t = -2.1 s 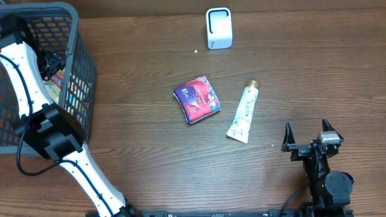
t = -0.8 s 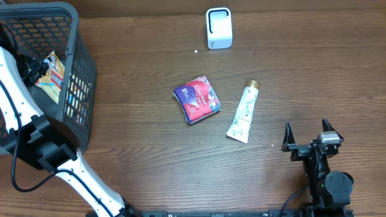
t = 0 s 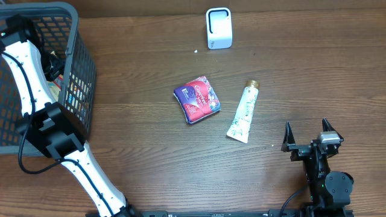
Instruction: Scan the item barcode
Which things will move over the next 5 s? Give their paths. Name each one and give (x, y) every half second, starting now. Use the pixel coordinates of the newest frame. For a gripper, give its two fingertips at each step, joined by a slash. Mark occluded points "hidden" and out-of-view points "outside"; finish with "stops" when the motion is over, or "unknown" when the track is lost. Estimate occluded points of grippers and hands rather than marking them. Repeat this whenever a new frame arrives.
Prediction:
grey plastic basket: (41, 78) (41, 78) (41, 78) (41, 78) (41, 78) (41, 79) (42, 81) (42, 82) (42, 84) (41, 90) (40, 95)
yellow snack pouch: (61, 87) (60, 87) (60, 87) (60, 87) (60, 87) (60, 88) (60, 89) (60, 90) (60, 91) (59, 96) (58, 99)
small orange packet: (80, 115) (80, 115) (80, 115) (80, 115) (80, 115) (80, 116) (80, 118) (80, 119) (79, 121) (79, 126) (78, 130)
robot's left gripper: (44, 94)/(61, 77) (32, 94)/(49, 75) (22, 103)/(38, 81) (45, 100)/(58, 85) (46, 112)/(46, 112) (27, 144)/(27, 144) (23, 147)/(23, 147) (4, 140)/(4, 140) (6, 148)/(6, 148) (3, 165)/(3, 165) outside

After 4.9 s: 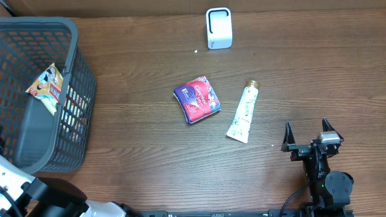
yellow snack pouch: (58, 99) (58, 99) (58, 99) (58, 99) (58, 99) (57, 99) (36, 79) (81, 51) (184, 56) (228, 79) (230, 96)
robot's left gripper: (1, 160)/(1, 160) (2, 122)/(11, 103) (21, 119)/(38, 91) (38, 104)/(57, 81) (48, 110)/(68, 90) (62, 103)/(63, 102) (39, 86)/(39, 86) (62, 48)/(62, 48) (194, 59)/(195, 59) (238, 90)/(238, 90) (223, 92)/(233, 92)

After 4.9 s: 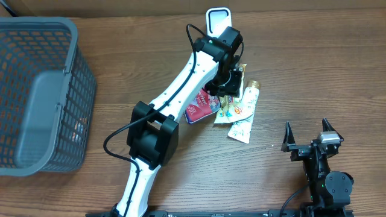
yellow snack pouch: (231, 96) (228, 97) (225, 99) (223, 101) stops
robot's left gripper: (226, 95)/(237, 95) (228, 76)/(228, 76) (234, 96)/(234, 96) (239, 95)/(239, 95) (219, 52)/(234, 51) (114, 33)/(152, 19) (14, 62)/(43, 31) (17, 118)/(34, 85) (46, 129)/(57, 106) (66, 143)/(76, 122) (75, 147)/(84, 127)

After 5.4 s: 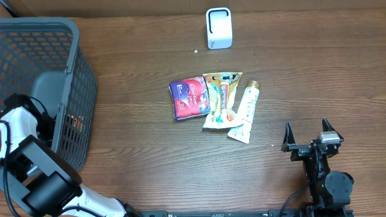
small orange packet: (75, 124) (74, 124) (73, 124) (73, 124) (73, 124) (73, 124) (69, 117) (74, 80) (118, 55) (214, 89) (218, 91)
robot's left gripper: (81, 136)/(81, 136) (61, 119)/(61, 119) (21, 100)/(29, 87) (51, 130)/(66, 106) (63, 132)/(73, 117) (69, 132)/(75, 122) (72, 127)/(72, 127) (18, 75)/(18, 75) (117, 57)/(117, 57) (222, 88)/(222, 88) (192, 85)/(221, 81)

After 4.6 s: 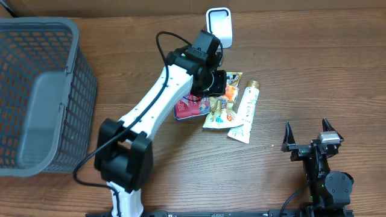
small orange packet: (227, 93) (218, 91) stops
robot's left gripper: (220, 91)/(220, 91) (191, 81)/(221, 76) (159, 82)/(197, 76) (160, 137)/(201, 141) (162, 135)/(203, 139) (179, 108)/(217, 123) (167, 108)/(196, 126) (153, 124)/(179, 145) (134, 121)/(167, 136) (120, 118)/(152, 124) (122, 127)/(152, 128)

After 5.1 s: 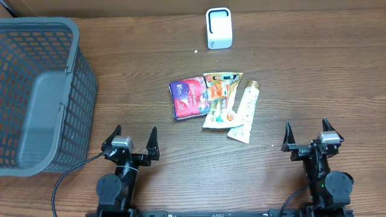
robot's left gripper: (121, 127)/(151, 128) (117, 127)/(149, 128) (110, 128)/(142, 126) stops

